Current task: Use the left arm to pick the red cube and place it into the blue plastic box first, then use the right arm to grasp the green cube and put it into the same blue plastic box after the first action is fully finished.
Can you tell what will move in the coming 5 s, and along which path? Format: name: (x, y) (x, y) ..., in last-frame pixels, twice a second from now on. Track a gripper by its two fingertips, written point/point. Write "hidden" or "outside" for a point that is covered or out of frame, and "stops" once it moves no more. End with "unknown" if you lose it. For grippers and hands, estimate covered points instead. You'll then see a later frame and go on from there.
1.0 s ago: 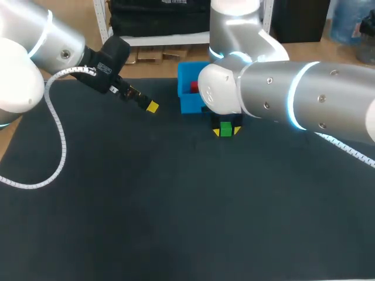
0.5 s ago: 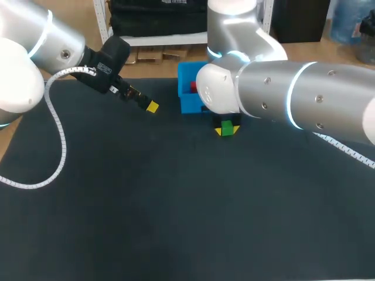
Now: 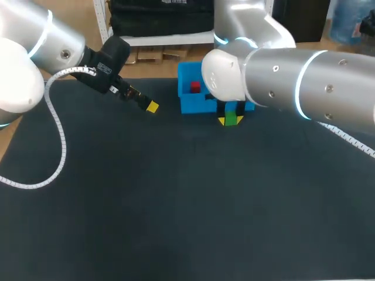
green cube: (231, 118) (236, 107) (242, 97) (247, 87) (251, 80) (254, 73) (250, 67) (246, 61) (243, 56) (240, 56) hidden
robot's right gripper: (225, 124)/(236, 123) (230, 115)/(240, 115) (234, 104)/(245, 103) (240, 93)/(251, 93) (245, 86)/(256, 86) (246, 80)/(257, 80) (243, 73)/(254, 73) (238, 66)/(249, 66) (235, 61)/(245, 61) (233, 60)/(243, 60) (233, 64)/(243, 64)

